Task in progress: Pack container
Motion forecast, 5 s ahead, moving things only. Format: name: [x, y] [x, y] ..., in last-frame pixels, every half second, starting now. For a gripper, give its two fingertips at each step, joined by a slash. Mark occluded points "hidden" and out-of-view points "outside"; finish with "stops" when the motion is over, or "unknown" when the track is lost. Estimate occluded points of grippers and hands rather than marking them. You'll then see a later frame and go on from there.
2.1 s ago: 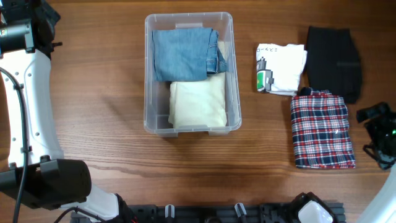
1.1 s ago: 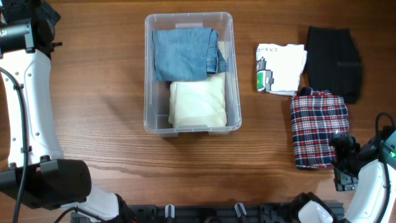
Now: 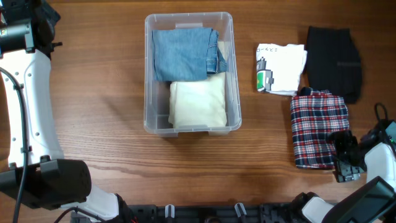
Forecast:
folded red plaid cloth: [322, 129] [320, 127] [318, 125] [315, 127] [324, 117] [294, 79] [224, 73] [196, 82] [192, 84] [191, 92] [194, 97]
robot's right gripper: [327, 142]/[334, 171] [325, 138]/[332, 166] [322, 136]/[326, 158] [320, 142]/[321, 147] [344, 124]/[347, 128] [318, 84]/[321, 85] [218, 73]/[222, 71] [204, 81]/[208, 80] [197, 82]/[200, 81] [194, 90]/[198, 89] [206, 94]/[217, 91]

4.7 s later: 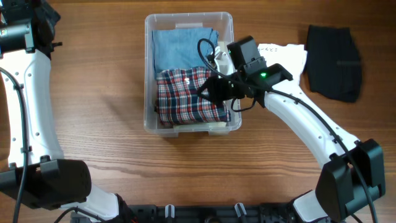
robot's right gripper: [201, 93]/[205, 92] [209, 90]/[226, 85] [212, 72]/[232, 66] [213, 76]/[213, 76] [215, 96]/[215, 96] [212, 89]/[213, 88] [262, 71]/[263, 71] [332, 74]/[339, 79] [356, 63]/[370, 78] [368, 48]/outside [347, 63]/[373, 72]

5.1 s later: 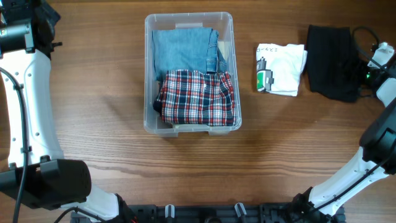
folded black garment: [334, 64] [334, 64] [335, 63] [364, 39] [285, 25] [187, 29] [183, 39] [185, 45] [187, 52] stops
robot's right gripper: [345, 64]/[370, 71] [338, 63]/[355, 65] [346, 65]/[347, 66] [383, 35]/[385, 36] [292, 9]/[294, 10] [198, 20]/[200, 20] [194, 34]/[196, 34] [199, 49]/[201, 49] [194, 47]/[214, 51] [195, 28]/[226, 27] [273, 39]/[305, 46]

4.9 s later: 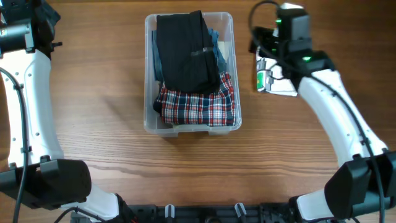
folded white printed T-shirt: [280, 69] [280, 69] [280, 69] [283, 68] [278, 42] [232, 50] [201, 75] [196, 89] [191, 102] [189, 104] [181, 87]
robot's right gripper: [258, 36]/[289, 41] [298, 52]/[327, 60] [281, 75]/[307, 82] [290, 77]/[291, 77] [301, 33]/[302, 33] [237, 59]/[238, 59] [197, 90]/[198, 90] [203, 98]/[204, 97] [208, 104]/[208, 103] [204, 107]/[204, 105] [195, 87]/[195, 86]

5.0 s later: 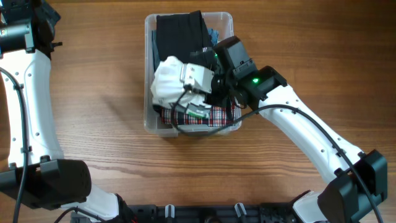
folded white printed T-shirt: [181, 87] [178, 84] [179, 89] [179, 93] [178, 95] stops
robot's right gripper: [195, 87]/[195, 86] [189, 86]/[190, 85] [189, 93]/[191, 93] [191, 98]/[193, 98] [191, 103]/[192, 103] [192, 106]/[194, 107] [194, 109]/[195, 109] [186, 101]/[209, 99] [196, 83]/[197, 83] [190, 86]/[191, 86] [188, 80]/[188, 80]

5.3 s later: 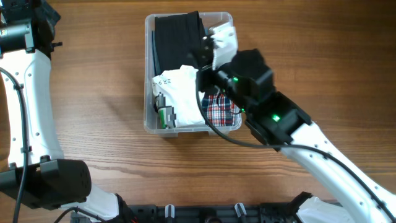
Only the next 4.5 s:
robot's right gripper: [194, 46]/[194, 46] [216, 21]/[217, 21] [202, 26]/[203, 26] [197, 38]/[198, 38] [198, 41]/[198, 41] [197, 40]/[199, 39] [241, 27]/[255, 18] [349, 185]/[395, 156] outside [294, 190]/[331, 148]

